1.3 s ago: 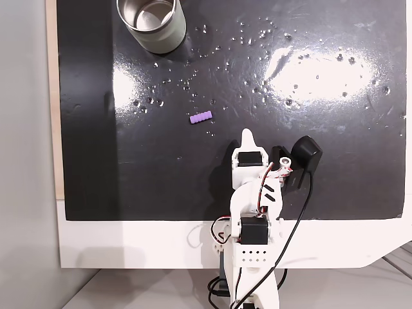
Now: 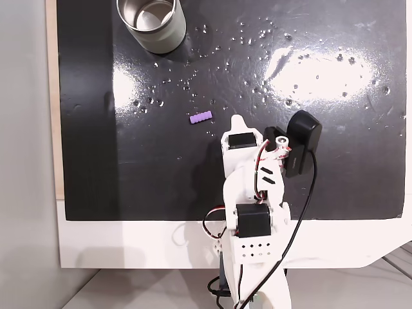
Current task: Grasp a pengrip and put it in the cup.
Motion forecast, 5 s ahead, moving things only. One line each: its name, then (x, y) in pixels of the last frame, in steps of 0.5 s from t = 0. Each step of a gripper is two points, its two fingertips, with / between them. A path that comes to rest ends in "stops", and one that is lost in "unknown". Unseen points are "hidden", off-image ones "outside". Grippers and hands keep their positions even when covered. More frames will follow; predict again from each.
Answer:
gripper: (237, 120)/(237, 120) (213, 114)/(213, 114) (203, 116)/(202, 108) (209, 127)/(208, 112) (204, 125)/(203, 112) (204, 125)/(204, 122) (205, 125)/(205, 124) (190, 108)/(190, 108) (176, 79)/(176, 78) (175, 38)/(175, 37) (151, 4)/(151, 3)

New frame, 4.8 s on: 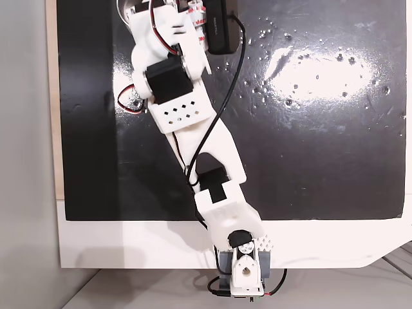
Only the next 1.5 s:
gripper: (155, 13)/(155, 12) outside outside (148, 9)/outside

